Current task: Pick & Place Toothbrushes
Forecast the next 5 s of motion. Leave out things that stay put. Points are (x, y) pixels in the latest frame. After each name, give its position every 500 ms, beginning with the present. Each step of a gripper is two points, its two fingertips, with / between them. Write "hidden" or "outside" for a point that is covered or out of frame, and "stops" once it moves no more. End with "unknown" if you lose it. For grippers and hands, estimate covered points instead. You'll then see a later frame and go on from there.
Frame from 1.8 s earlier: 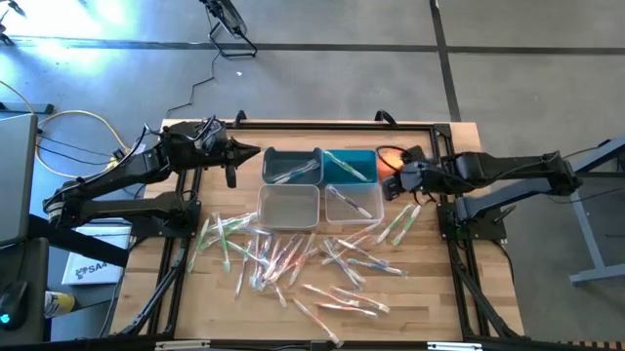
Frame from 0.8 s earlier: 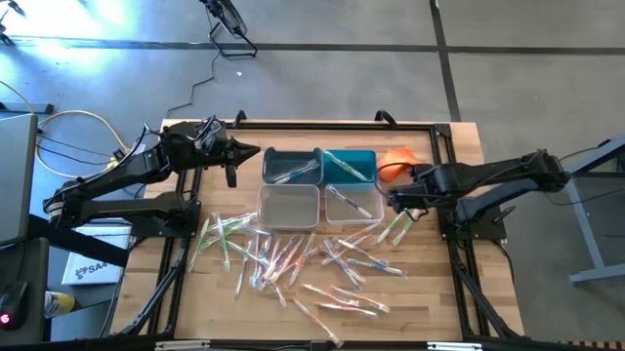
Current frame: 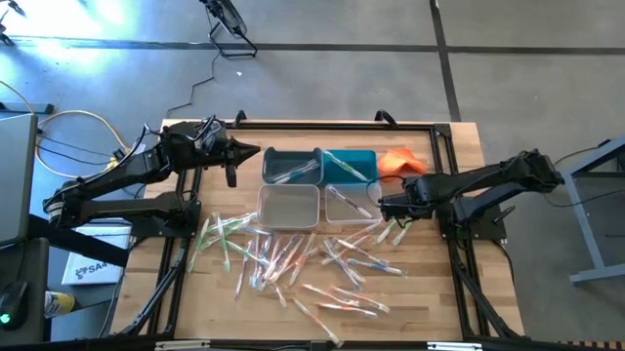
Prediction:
green wrapped toothbrush: (406, 225) (406, 225) (406, 225) (407, 225) (409, 226) (410, 224) (414, 199) (396, 175) (373, 158) (366, 152) (356, 151)
robot's right gripper: (406, 212)/(416, 212) (404, 226)/(414, 228) (403, 228)/(411, 230) (403, 229)/(410, 231) (407, 232)/(408, 232) (410, 229)/(411, 229) (414, 205)/(414, 205) (398, 181)/(399, 181) (372, 162)/(373, 162) (368, 153)/(368, 153) (360, 158)/(360, 158)

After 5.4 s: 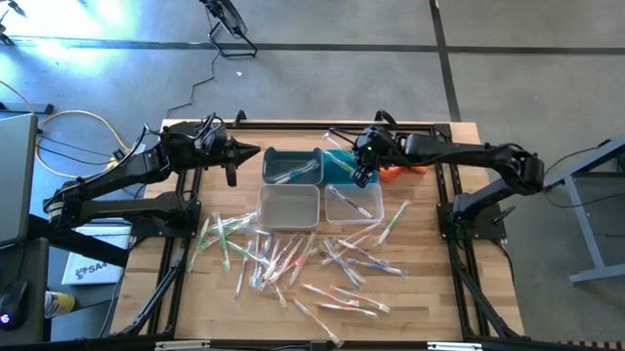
robot's right gripper: (356, 160)/(356, 160) (353, 164)/(353, 164) (356, 164)/(356, 164) (358, 164)/(358, 164) (358, 165)/(359, 162) (356, 160)/(359, 155) (356, 153)/(359, 150) (357, 161)/(359, 156) (355, 193)/(356, 189) (362, 216)/(363, 211) (366, 224)/(367, 220)

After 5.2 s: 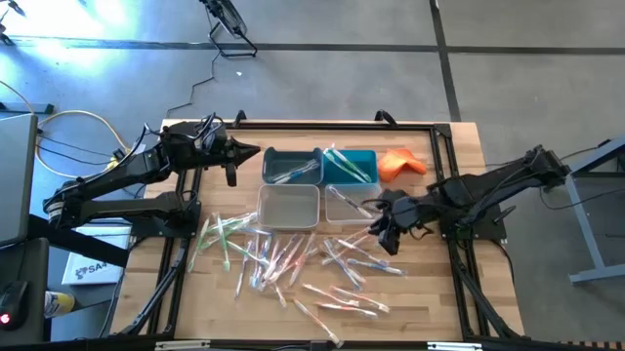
purple wrapped toothbrush: (363, 253) (363, 253) (363, 253) (363, 253) (363, 253) (363, 253) (362, 254) (362, 254) (361, 254) (360, 238) (358, 221)
robot's right gripper: (370, 233)/(371, 229) (368, 245)/(369, 241) (364, 251)/(365, 246) (357, 252)/(359, 248) (356, 250)/(358, 245) (358, 249)/(359, 245) (357, 251)/(359, 247) (359, 253)/(361, 249) (359, 253)/(360, 249) (358, 252)/(358, 252) (357, 245)/(357, 245)

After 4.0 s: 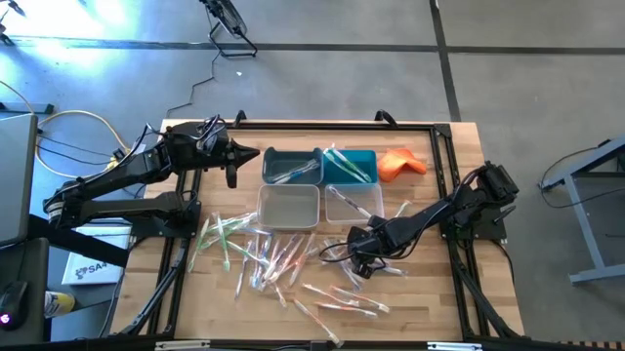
purple wrapped toothbrush: (361, 254) (360, 238) (358, 221) (356, 205) (354, 189) (353, 190) (352, 196) (352, 202) stops
robot's right gripper: (359, 253)/(360, 249) (358, 252)/(358, 252) (357, 245)/(357, 245) (353, 204)/(353, 203) (350, 182)/(350, 182) (349, 193)/(349, 193) (349, 203)/(349, 203) (348, 204)/(349, 203) (344, 204)/(346, 199) (341, 186)/(342, 182) (334, 170)/(336, 166)

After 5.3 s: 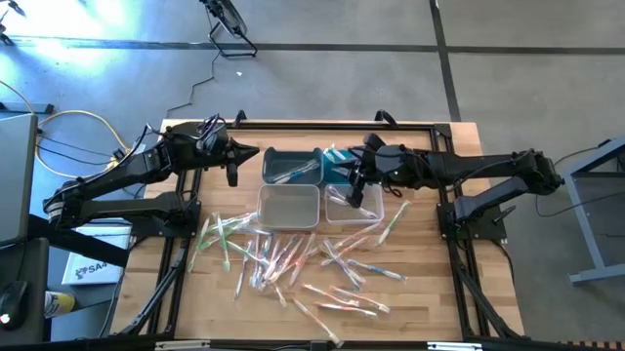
robot's right gripper: (334, 169)/(335, 165) (333, 169)/(335, 165) (346, 156)/(348, 154) (392, 162)/(392, 162) (409, 171)/(411, 171) (403, 179)/(415, 180) (405, 194)/(415, 195) (400, 204)/(409, 206) (394, 206)/(402, 208) (398, 206)/(406, 209) (400, 206)/(404, 207)

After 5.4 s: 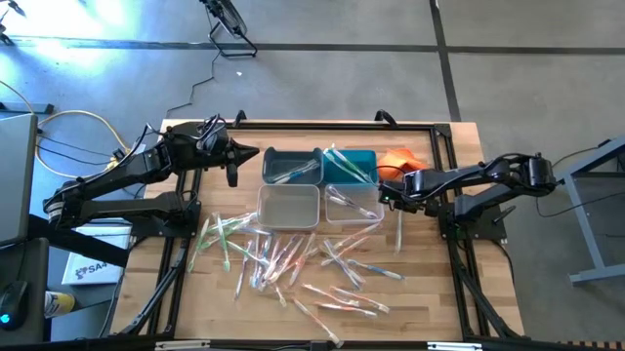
green wrapped toothbrush: (399, 229) (402, 229) (394, 219) (378, 194) (369, 164) (361, 152) (356, 152) stops
robot's right gripper: (402, 206)/(402, 206) (402, 206)/(402, 206) (394, 200)/(395, 200) (377, 167)/(377, 167) (381, 137)/(381, 137) (373, 131)/(373, 131) (367, 134)/(368, 134) (365, 138)/(365, 138) (364, 141)/(365, 141) (356, 145)/(363, 145) (347, 147)/(355, 145)

